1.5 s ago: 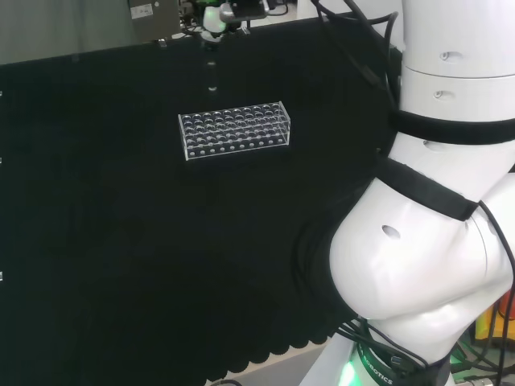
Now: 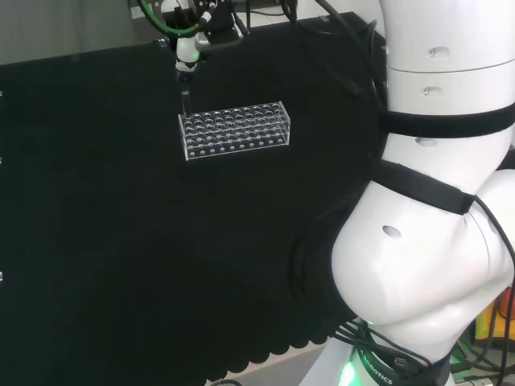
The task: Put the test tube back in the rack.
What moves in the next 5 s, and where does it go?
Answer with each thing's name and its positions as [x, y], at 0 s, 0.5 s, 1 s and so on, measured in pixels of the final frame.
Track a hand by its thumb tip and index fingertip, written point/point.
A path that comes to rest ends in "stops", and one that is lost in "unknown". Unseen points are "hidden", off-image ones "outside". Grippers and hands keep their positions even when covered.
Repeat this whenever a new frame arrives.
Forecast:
clear test tube: [186, 95] [190, 98] [193, 101] [196, 103] [197, 106] [198, 108] [199, 110] [199, 113] [198, 115] [198, 119] [197, 122]
robot hand: [184, 79]/[185, 73] [188, 82]/[189, 76] [191, 85]/[192, 79] [193, 88]/[194, 83] [195, 90]/[196, 85] [196, 92]/[197, 87] [198, 95]/[198, 89] [199, 97]/[199, 92] [198, 100]/[198, 95] [196, 104]/[196, 98] [194, 109]/[195, 103]

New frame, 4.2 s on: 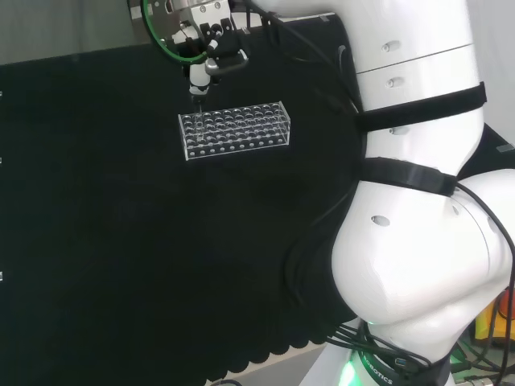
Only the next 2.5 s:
clear test tube: [198, 117] [197, 120] [197, 126] [196, 132] stops
robot hand: [197, 101]/[197, 96] [195, 106]/[196, 100] [193, 114]/[194, 107] [191, 122]/[194, 113] [185, 118]/[194, 107] [176, 108]/[192, 94]

